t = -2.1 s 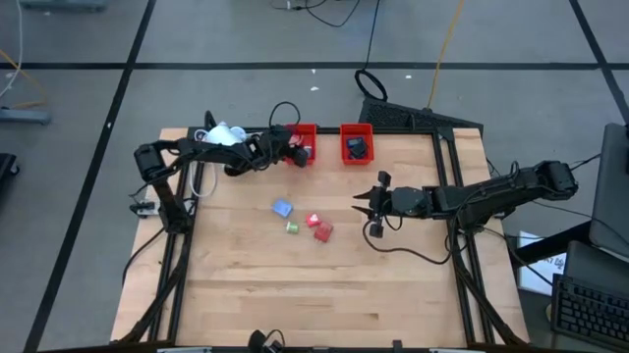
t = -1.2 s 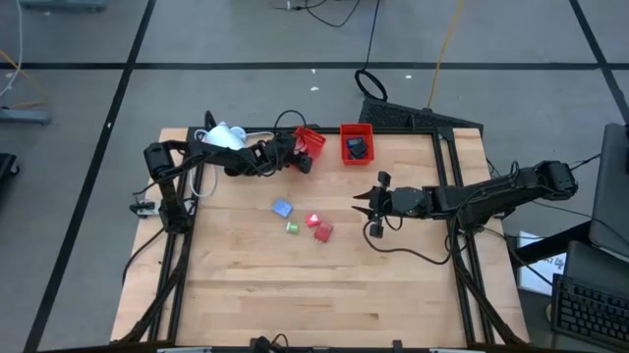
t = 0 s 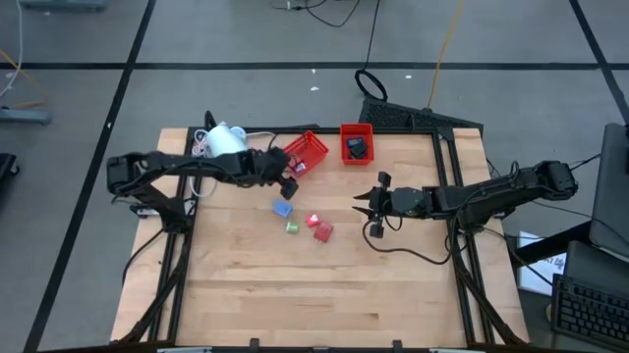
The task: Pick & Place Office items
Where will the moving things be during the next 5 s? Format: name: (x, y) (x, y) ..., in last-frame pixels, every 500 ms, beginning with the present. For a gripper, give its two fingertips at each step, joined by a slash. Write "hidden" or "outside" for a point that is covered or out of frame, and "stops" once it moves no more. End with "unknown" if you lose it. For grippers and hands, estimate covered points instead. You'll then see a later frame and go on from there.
robot's left gripper: (281, 166)/(295, 179) (286, 169)/(301, 182) (304, 163)/(319, 174) (300, 175)/(315, 185) (315, 166)/(329, 176) (313, 172)/(325, 189) (290, 178)/(301, 198) (277, 176)/(288, 196) stops
robot's right gripper: (353, 205)/(354, 198) (352, 205)/(354, 198) (352, 205)/(354, 198) (352, 205)/(353, 198) (352, 205)/(353, 197) (352, 208)/(353, 200) (344, 222)/(344, 214) (333, 240)/(332, 226) (331, 246)/(329, 228) (332, 254)/(329, 237) (328, 247)/(326, 230)

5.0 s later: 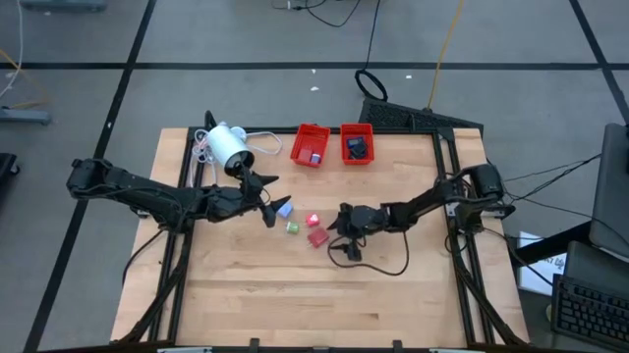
red plug adapter: (317, 237) (313, 242) (313, 242) (313, 242) (313, 243) (313, 244) (313, 244) (313, 241) (317, 234) (321, 226) (319, 211)
robot's left gripper: (279, 177)/(291, 195) (279, 177)/(291, 195) (279, 177)/(291, 195) (279, 177)/(291, 195) (279, 177)/(291, 195) (280, 177)/(291, 195) (280, 177)/(291, 195) (280, 177)/(291, 195) (280, 177)/(291, 196) (280, 178)/(291, 195) (293, 193)/(301, 206)
robot's right gripper: (328, 247)/(326, 230) (329, 263)/(324, 246) (319, 250)/(316, 230) (317, 254)/(314, 235) (317, 255)/(314, 235) (316, 252)/(314, 237) (315, 251)/(313, 238) (316, 248)/(314, 235) (324, 238)/(322, 225) (326, 234)/(326, 220) (322, 218)/(322, 204)

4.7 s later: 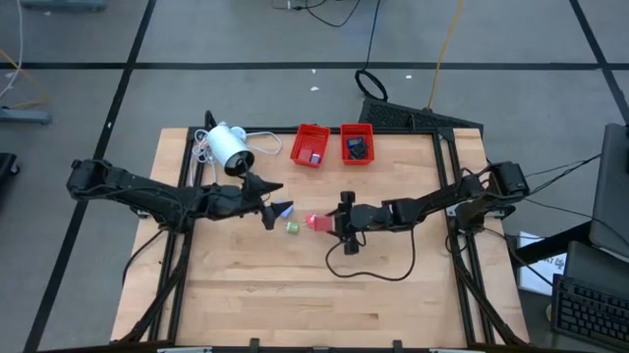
red plug adapter: (322, 224) (318, 207) stops
robot's left gripper: (284, 184)/(293, 201) (303, 194)/(310, 206) (307, 196)/(313, 207) (314, 203)/(318, 214) (315, 204)/(318, 216) (315, 205)/(317, 214) stops
robot's right gripper: (326, 230)/(325, 216) (321, 212)/(322, 198) stops

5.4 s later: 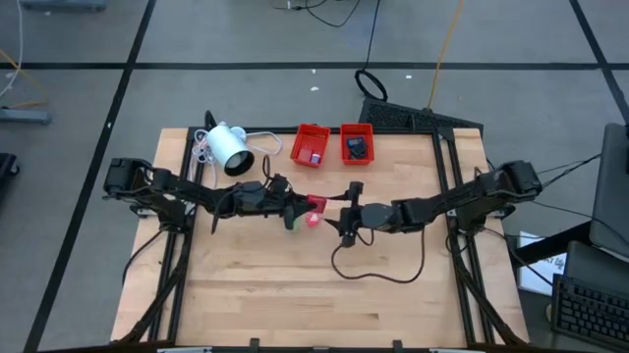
red plug adapter: (316, 204) (307, 171) (297, 136) (300, 130) (307, 137) (309, 140) (310, 140) (311, 141) stops
robot's left gripper: (315, 199)/(317, 204) (309, 171)/(313, 174) (295, 124)/(300, 127) (303, 129)/(308, 131) (308, 136)/(314, 137) (314, 137)/(319, 139) (312, 136)/(322, 138) (317, 139)/(329, 143) (318, 139)/(329, 144) (310, 133)/(320, 139) (309, 156)/(316, 170)
robot's right gripper: (324, 217)/(327, 198) (345, 202)/(350, 183) (348, 195)/(355, 177) (347, 194)/(354, 175) (347, 194)/(354, 175) (347, 194)/(354, 175) (347, 194)/(354, 175) (348, 194)/(354, 176) (348, 194)/(354, 176) (348, 195)/(354, 176) (346, 208)/(350, 189)

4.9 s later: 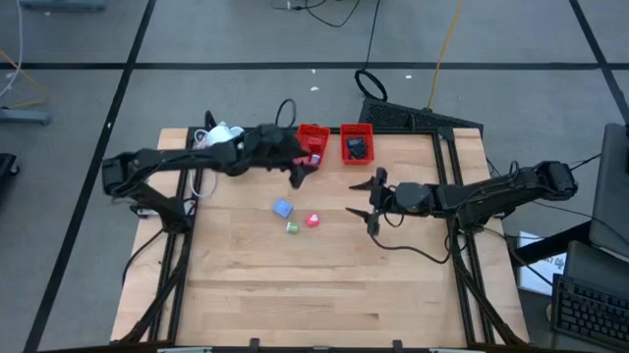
small pink item with white mark: (313, 220) (313, 220) (313, 220) (313, 220) (309, 214) (304, 204) (303, 202) (304, 203) (305, 205) (306, 204) (306, 187)
robot's left gripper: (311, 153)/(317, 166) (290, 175)/(295, 188) (294, 191)/(297, 204) (310, 216)/(312, 231) (307, 209)/(311, 224) (305, 202)/(311, 216) (301, 191)/(308, 204) (299, 194)/(306, 207) (302, 197)/(307, 210) (304, 201)/(307, 209) (306, 189)/(311, 197)
robot's right gripper: (346, 207)/(350, 188) (347, 220)/(349, 201) (342, 222)/(344, 203) stops

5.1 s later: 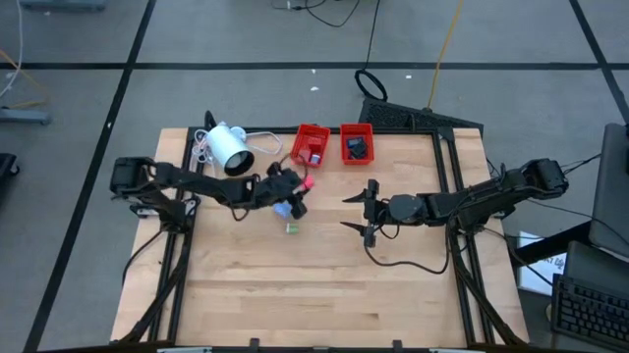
small pink item with white mark: (307, 182) (303, 148) (302, 140) (301, 132) (303, 133) (306, 137) (311, 141) stops
robot's left gripper: (304, 181)/(309, 189) (299, 146)/(306, 152) (295, 127)/(303, 130) (297, 133)/(304, 136) (300, 138)/(308, 141) (302, 142)/(310, 146) (303, 144)/(312, 148) (303, 139)/(313, 145) (292, 154)/(301, 163) (302, 188)/(306, 201) (276, 204)/(281, 217)

